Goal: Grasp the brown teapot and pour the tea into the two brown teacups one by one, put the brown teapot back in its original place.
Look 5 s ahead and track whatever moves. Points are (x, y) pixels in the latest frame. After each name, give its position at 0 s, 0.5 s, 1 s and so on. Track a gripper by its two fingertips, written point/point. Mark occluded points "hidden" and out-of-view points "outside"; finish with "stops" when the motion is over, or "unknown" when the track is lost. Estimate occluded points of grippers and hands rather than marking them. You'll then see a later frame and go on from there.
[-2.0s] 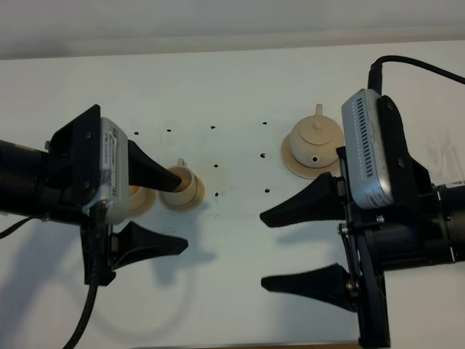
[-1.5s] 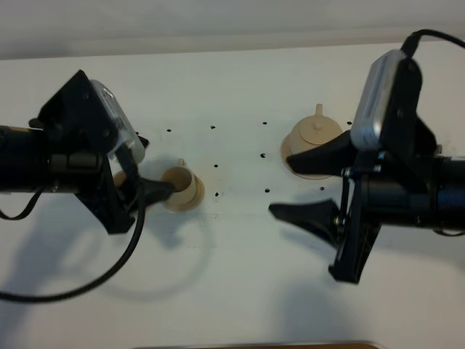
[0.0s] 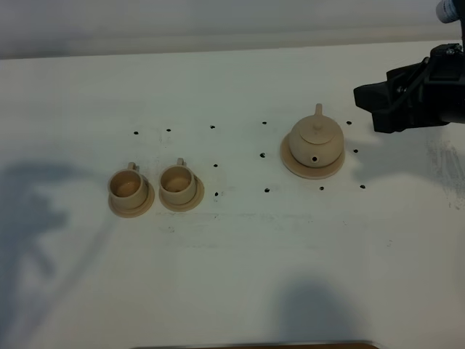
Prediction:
right gripper: (355, 91)/(357, 104) (346, 86)/(348, 100) (337, 82)/(340, 95) (328, 78)/(330, 92) (316, 80)/(318, 94) (309, 77)/(312, 91) (309, 76)/(312, 90) (311, 79)/(315, 95) (316, 88)/(321, 105) (318, 93)/(322, 106) (313, 81)/(317, 93)

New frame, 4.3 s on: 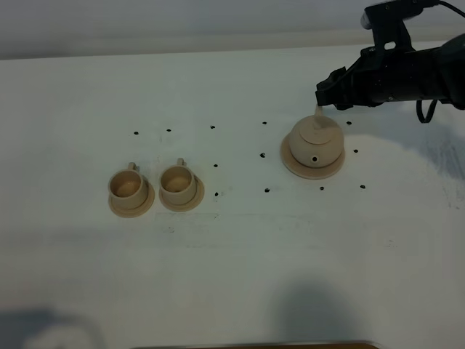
right gripper: (317, 91)/(320, 105) (317, 91)/(321, 103) (306, 70)/(309, 81) (294, 68)/(299, 78) (290, 82)/(302, 92) (287, 99)/(309, 109) (291, 99)/(316, 110) (292, 102)/(318, 111) (299, 104)/(326, 112) (305, 105)/(331, 113) (306, 105)/(332, 113)

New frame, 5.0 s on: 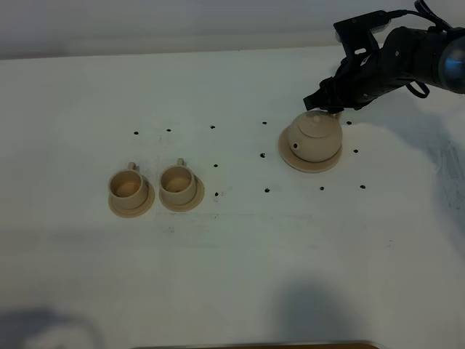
brown teapot: (315, 136) (315, 136) (315, 136) (317, 136) (319, 135) (320, 134) (320, 134) (320, 134) (321, 134) (323, 134) (325, 135)
large brown saucer: (310, 148) (310, 148) (311, 148) (312, 148) (314, 146) (314, 145) (314, 145) (314, 145) (315, 144) (318, 144) (319, 145)
right gripper: (306, 105)/(332, 113) (308, 100)/(334, 107) (313, 103)/(339, 110) (317, 107)/(343, 113) (322, 111)/(349, 115) (328, 108)/(354, 112) (331, 107)/(357, 110) (333, 110)/(359, 113) (336, 114)/(361, 118) stops

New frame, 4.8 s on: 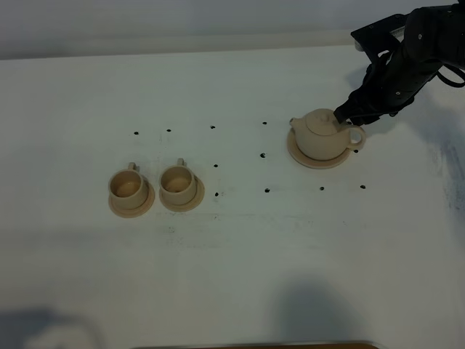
right gripper: (338, 119)/(359, 124) (340, 111)/(360, 116) (348, 111)/(369, 116) (351, 113)/(372, 119) (347, 120)/(367, 127) (347, 130)/(367, 138) (342, 136)/(364, 145) (341, 138)/(362, 149) (340, 140)/(360, 154) (338, 142)/(357, 158) (339, 138)/(356, 154)

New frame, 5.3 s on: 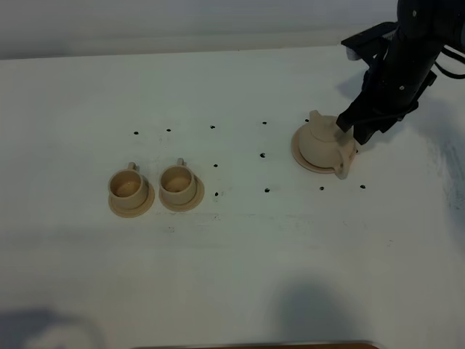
right gripper: (343, 130)/(361, 144) (337, 118)/(353, 140) (318, 120)/(335, 145) (325, 136)/(343, 157) (329, 144)/(349, 160) (329, 144)/(350, 156) (325, 146)/(346, 159) (323, 151)/(344, 164) (319, 152)/(340, 164) (317, 153)/(338, 165) (315, 154)/(336, 168)

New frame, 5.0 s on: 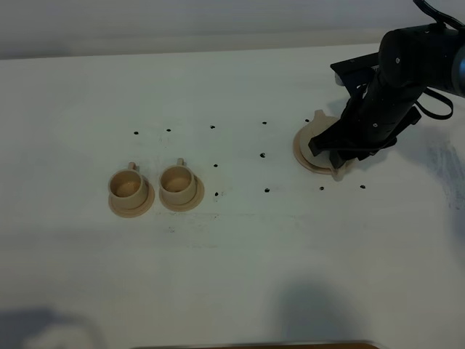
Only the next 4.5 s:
brown teapot: (327, 143) (327, 143) (327, 143) (327, 143) (327, 143) (328, 142) (328, 139) (326, 136) (308, 137) (290, 139)
right gripper: (315, 154)/(336, 168) (315, 155)/(336, 169) (314, 156)/(336, 170) (314, 156)/(336, 169) (314, 154)/(336, 167) (316, 155)/(342, 165) (316, 153)/(343, 162) (316, 150)/(343, 158) (301, 158)/(327, 160) (286, 165)/(312, 163)

